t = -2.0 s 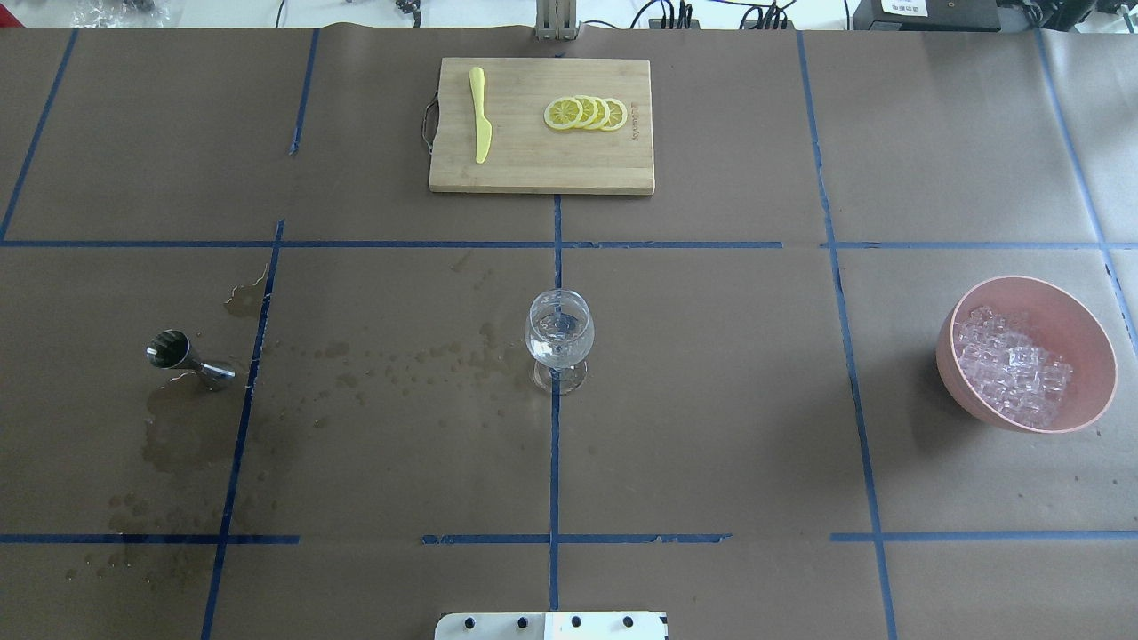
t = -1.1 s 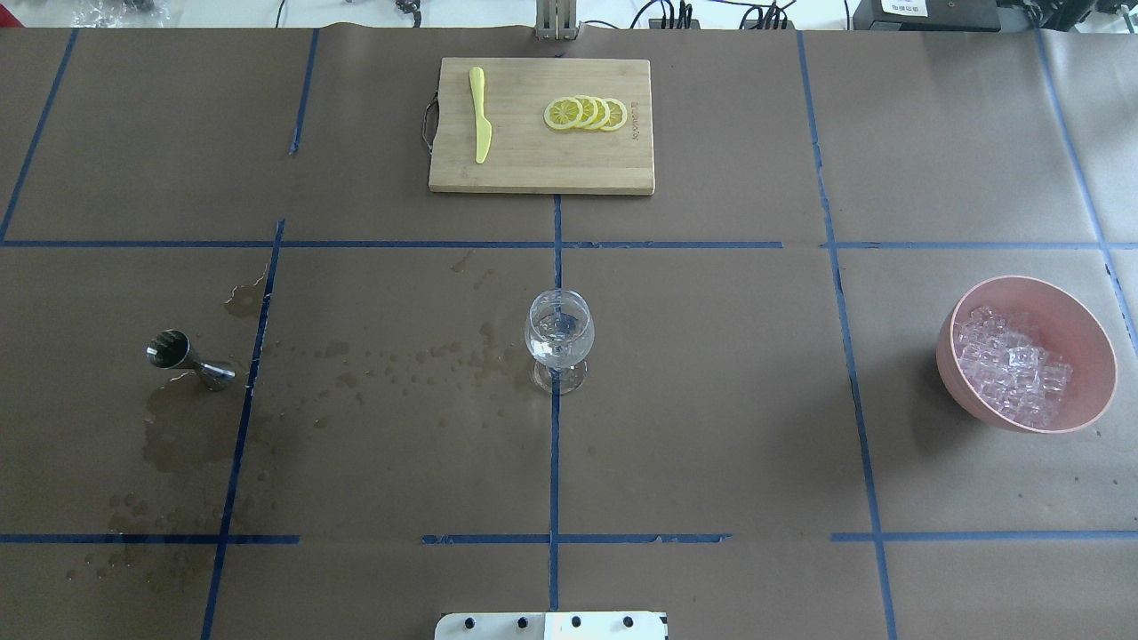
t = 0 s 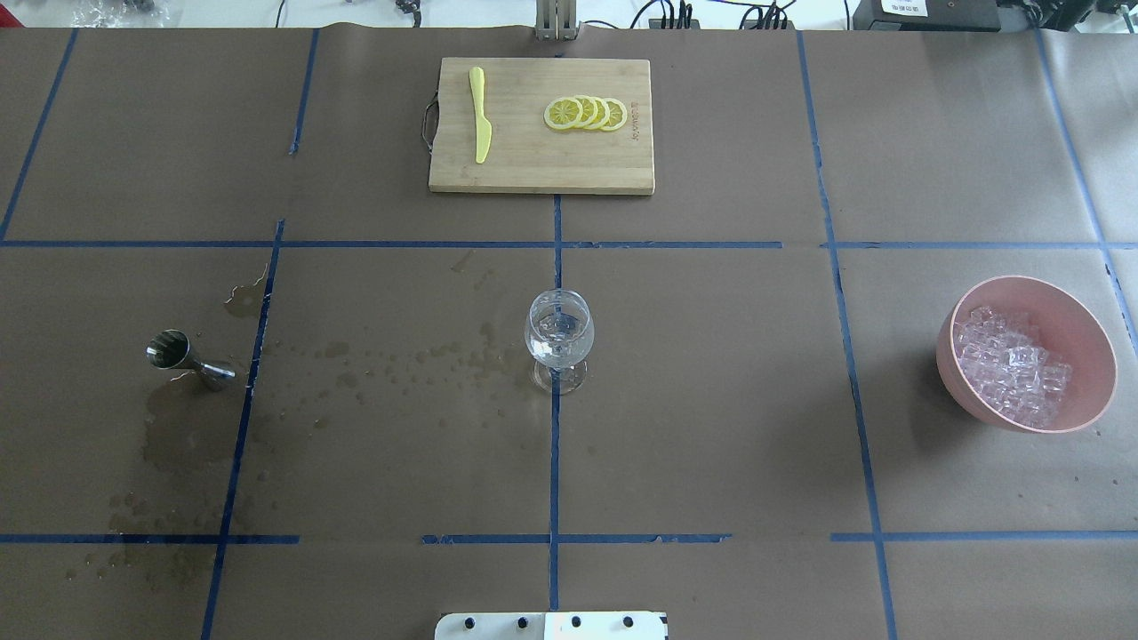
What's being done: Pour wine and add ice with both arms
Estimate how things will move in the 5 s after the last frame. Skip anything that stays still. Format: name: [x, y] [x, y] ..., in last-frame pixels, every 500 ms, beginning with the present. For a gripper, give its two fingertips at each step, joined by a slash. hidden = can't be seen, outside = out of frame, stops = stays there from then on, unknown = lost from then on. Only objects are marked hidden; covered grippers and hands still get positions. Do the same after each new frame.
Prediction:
robot's left gripper: outside outside outside outside/[54, 221] [85, 247]/[153, 275] [122, 304]/[191, 327] [134, 338]/[201, 358] [157, 356]/[222, 374] [168, 359]/[229, 374] [193, 356]/[218, 362] [193, 356]/[218, 362]

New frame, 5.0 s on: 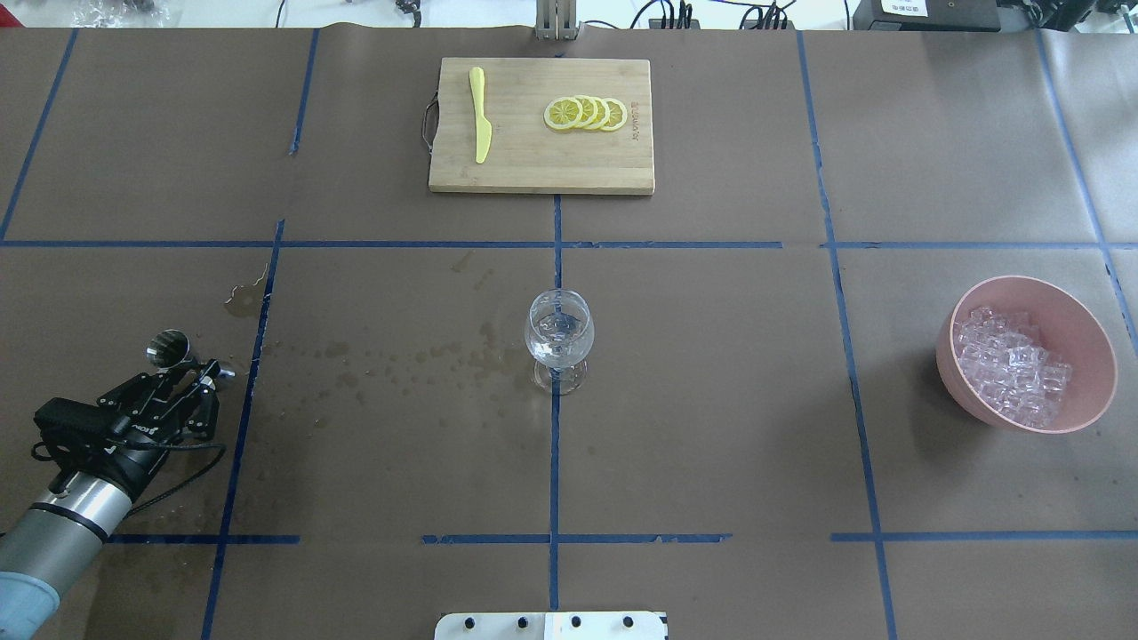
steel jigger: [188, 359] [188, 359] [188, 359] [186, 356] [182, 349] [220, 332] [295, 315] [400, 300] [436, 291] [453, 285] [463, 279]
robot's left gripper: [193, 356]/[218, 362] [192, 355]/[217, 361] [191, 354]/[216, 360] [196, 352]/[210, 355] [190, 343]/[205, 347] [223, 326]/[239, 332] [312, 305]/[328, 312] [405, 292]/[422, 300] [433, 284]/[450, 293] [450, 281]/[465, 291] [452, 268]/[467, 278]

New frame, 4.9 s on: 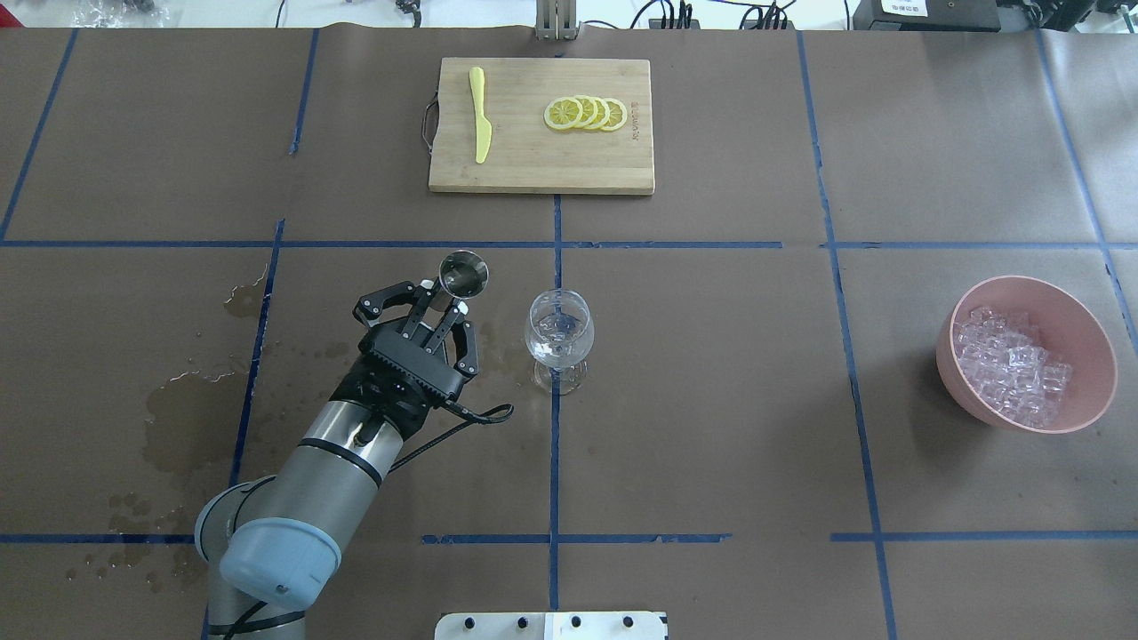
steel jigger: [459, 281] [482, 273] [499, 265] [507, 263] [507, 259] [507, 254] [498, 247] [498, 244] [488, 241] [473, 236] [457, 231]
robot's left gripper: [449, 272]/[465, 283] [469, 262]/[484, 273] [482, 254]/[495, 266] [489, 249]/[500, 262] [491, 244]/[500, 258] [498, 236]/[504, 249] [490, 230]/[494, 243] [493, 226]/[494, 239] [491, 223]/[492, 236] [482, 218]/[487, 231] [461, 203]/[471, 217]

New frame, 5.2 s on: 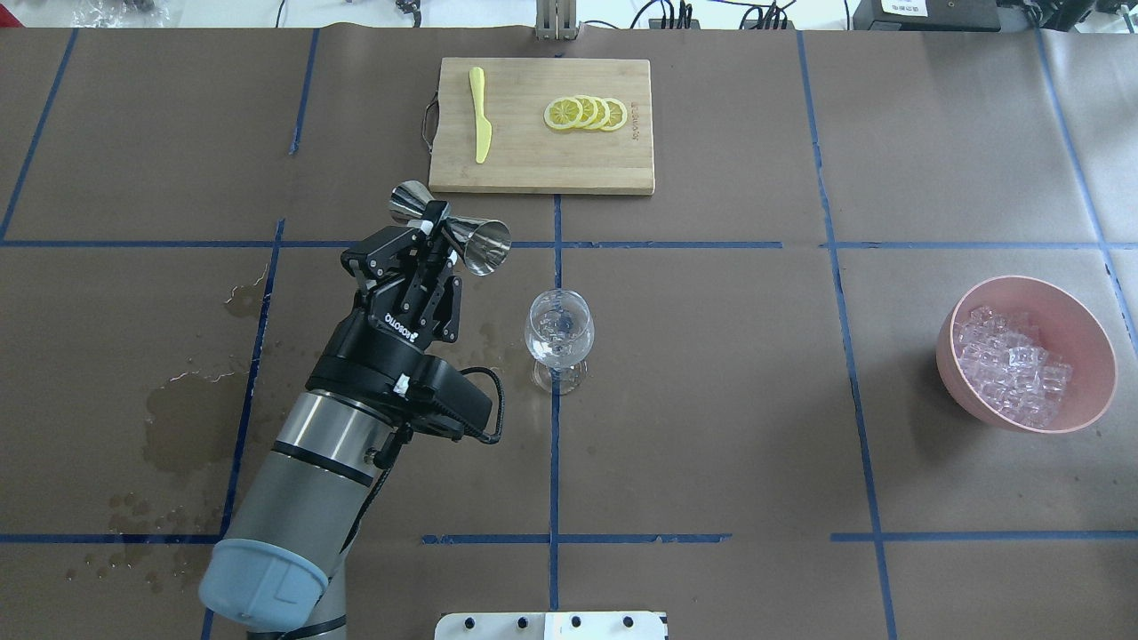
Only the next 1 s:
steel jigger: [452, 229] [344, 272] [259, 296]
robot's left gripper: [439, 208]/[450, 222] [341, 248]/[353, 260] [223, 277]/[238, 289]

